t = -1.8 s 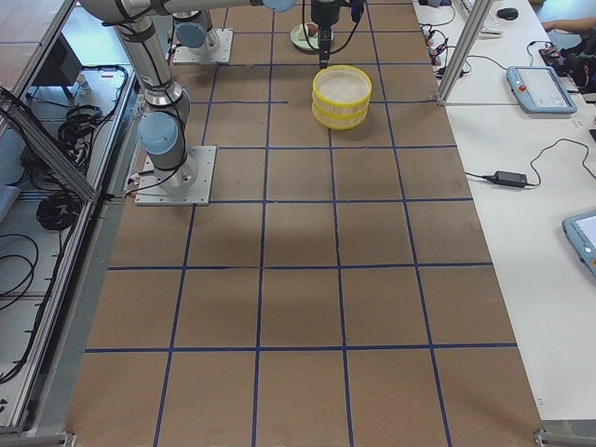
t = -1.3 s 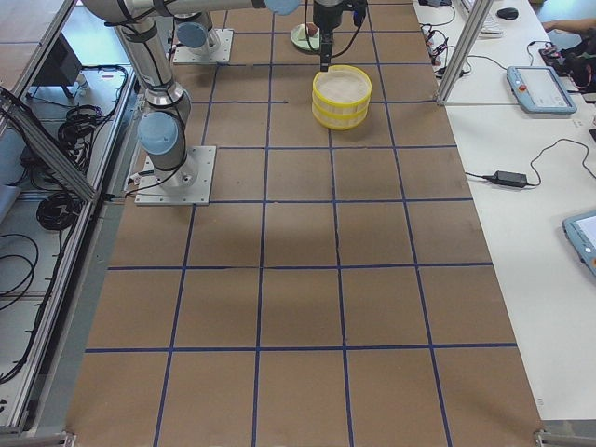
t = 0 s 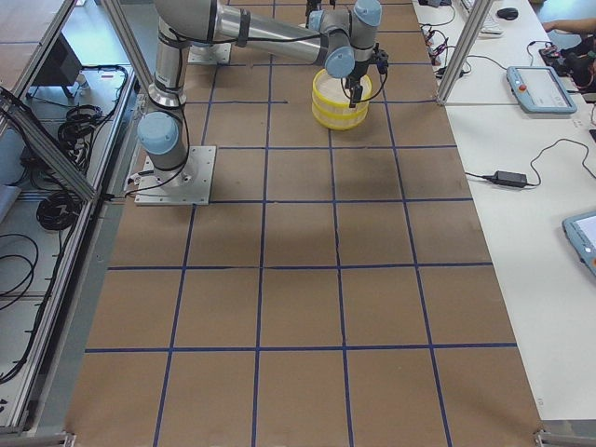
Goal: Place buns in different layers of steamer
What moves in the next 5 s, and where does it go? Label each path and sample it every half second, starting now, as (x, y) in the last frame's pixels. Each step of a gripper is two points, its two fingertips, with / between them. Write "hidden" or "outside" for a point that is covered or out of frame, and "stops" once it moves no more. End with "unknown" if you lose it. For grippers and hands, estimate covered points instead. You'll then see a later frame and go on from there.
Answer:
yellow steamer layer: (342, 90) (342, 90) (342, 90) (342, 90) (342, 93) (345, 122) (348, 151) (351, 149) (355, 136) (359, 123) (355, 112)
left gripper: (307, 17)/(311, 11) (303, 28)/(319, 27) (302, 35)/(322, 36) (307, 34)/(317, 30) (313, 34)/(314, 26) (325, 48)/(326, 40) (337, 61)/(338, 54) (340, 57)/(341, 50) (341, 45)/(341, 38) (342, 33)/(341, 27) (334, 29)/(337, 24)
right gripper: (352, 107)/(355, 99) (348, 111)/(351, 102) (345, 113)/(348, 104) (345, 111)/(347, 104) (345, 113)/(347, 108) (353, 142)/(355, 137) (360, 171)/(362, 165) (362, 168)/(364, 163) (364, 154)/(366, 149) (366, 141)/(368, 136) (361, 130)/(363, 125)

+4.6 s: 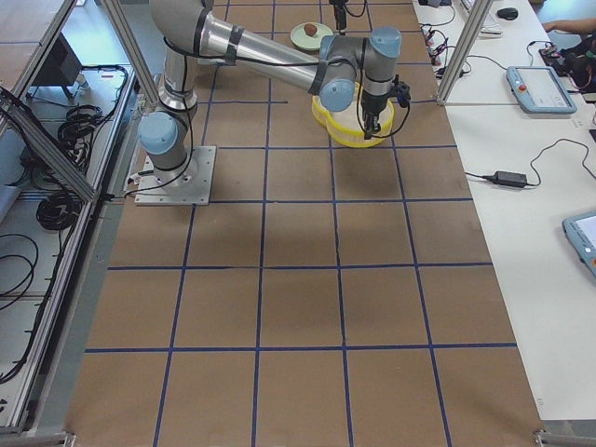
yellow steamer layer: (359, 120) (354, 110) (348, 99) (342, 89) stops
brown bun: (310, 30) hidden hidden hidden hidden hidden hidden (331, 14) (334, 19) (337, 41) (341, 63)
left gripper: (342, 31)/(341, 24) (331, 28)/(337, 24) (321, 25)/(332, 24) (311, 23)/(328, 23) (316, 23)/(327, 21) (322, 23)/(326, 18) (327, 21)/(328, 14) (330, 17)/(331, 10) (332, 22)/(333, 15) (336, 43)/(337, 37) (340, 65)/(341, 58)
right gripper: (367, 139)/(369, 133) (359, 128)/(361, 123) (351, 118)/(353, 113) (343, 107)/(345, 102) (343, 107)/(345, 102) (343, 107)/(345, 102) (342, 107)/(344, 103) (342, 109)/(344, 103) (340, 108)/(343, 99) (332, 97)/(335, 88) (324, 86)/(326, 78)

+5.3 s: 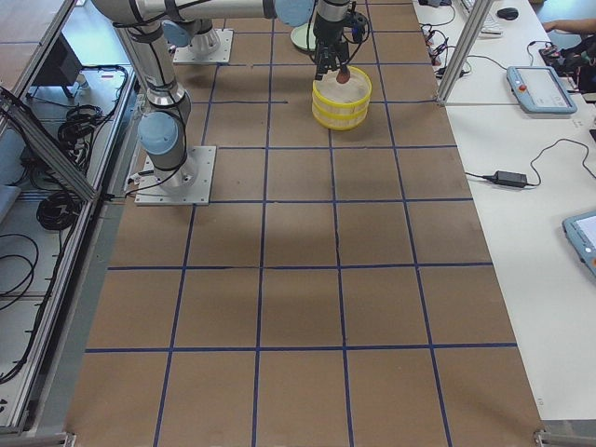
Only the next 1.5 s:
brown bun: (343, 76) (342, 82) (342, 87) (342, 91)

